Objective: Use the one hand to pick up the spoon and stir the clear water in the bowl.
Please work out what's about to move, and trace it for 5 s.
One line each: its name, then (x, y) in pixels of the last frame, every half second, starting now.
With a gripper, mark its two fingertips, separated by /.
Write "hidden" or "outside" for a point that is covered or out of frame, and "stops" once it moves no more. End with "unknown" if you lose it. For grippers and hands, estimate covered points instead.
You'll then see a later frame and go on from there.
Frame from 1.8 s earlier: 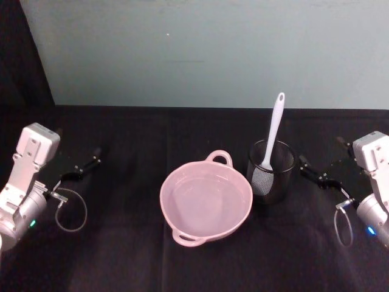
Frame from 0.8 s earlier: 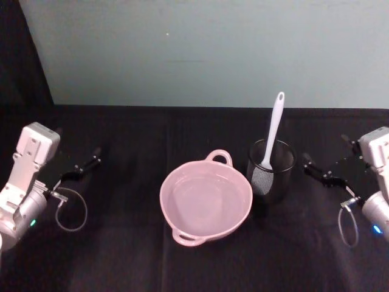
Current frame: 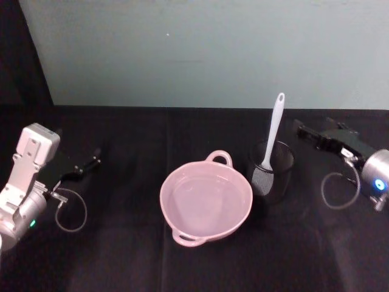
white silicone spatula: (270, 147) (270, 147) (270, 147) (270, 147) (270, 147) (270, 148) (273, 134) (276, 117) (279, 109) (278, 109) (253, 111)
robot's right gripper: (297, 128)/(327, 124) (275, 114)/(295, 120) (266, 105)/(285, 111) (263, 106)/(280, 111) (265, 106)/(277, 110) (273, 109)/(277, 109) (277, 104)/(280, 103) (282, 75)/(285, 74) (283, 68)/(287, 67) (283, 69)/(286, 67) (258, 69)/(262, 67)

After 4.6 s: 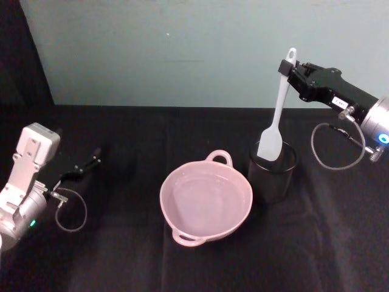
white silicone spatula: (278, 109) (246, 112) (223, 143) (201, 167) (196, 161) (216, 153) (204, 165) (192, 163) (196, 168) (200, 173) (203, 173)
robot's right gripper: (283, 69)/(286, 67) (246, 72)/(250, 69) (204, 113)/(208, 109) (193, 139)/(197, 135) (187, 130)/(191, 126) (217, 121)/(222, 117) (198, 135)/(203, 132) (190, 128)/(195, 125) (222, 119)/(226, 116) (207, 137)/(212, 134) (185, 136)/(189, 133)

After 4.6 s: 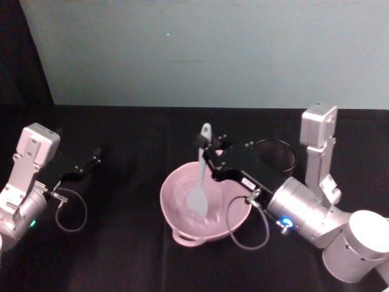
white silicone spatula: (201, 174) (203, 173) (206, 172) (209, 170) (193, 168) (190, 171) (194, 176) (198, 182) (191, 172) (198, 158) (210, 153)
robot's right gripper: (201, 140)/(205, 137) (186, 133)/(191, 130) (218, 118)/(222, 115) (204, 139)/(208, 136) (180, 142)/(184, 138) (197, 125)/(201, 122) (220, 123)/(225, 120) (193, 147)/(197, 144) (176, 140)/(180, 137) (184, 123)/(188, 120) (209, 120)/(213, 117)

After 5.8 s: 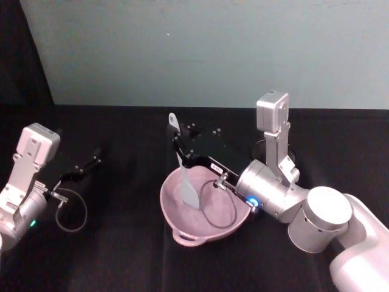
white silicone spatula: (183, 165) (205, 150) (197, 163) (182, 165) (180, 164) (183, 167) (196, 160) (224, 136) (252, 115) (276, 114) (281, 132)
robot's right gripper: (169, 132)/(173, 128) (194, 114)/(198, 111) (187, 129)/(191, 126) (162, 133)/(167, 130) (186, 115)/(191, 112) (194, 125)/(198, 122) (165, 136)/(169, 133) (189, 106)/(194, 103) (255, 72)/(260, 70) (283, 69)/(288, 68) (289, 92)/(293, 91)

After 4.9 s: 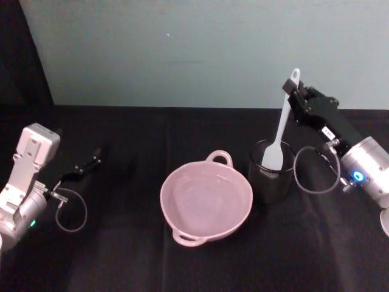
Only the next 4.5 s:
white silicone spatula: (281, 128) (281, 145) (281, 150) (283, 153) stops
robot's right gripper: (287, 86)/(291, 85) (291, 107)/(294, 106) (295, 112)/(297, 112) (297, 113)/(301, 114) (295, 117)/(308, 121) (309, 136)/(336, 135) (326, 147)/(363, 134) (318, 158)/(353, 146) stops

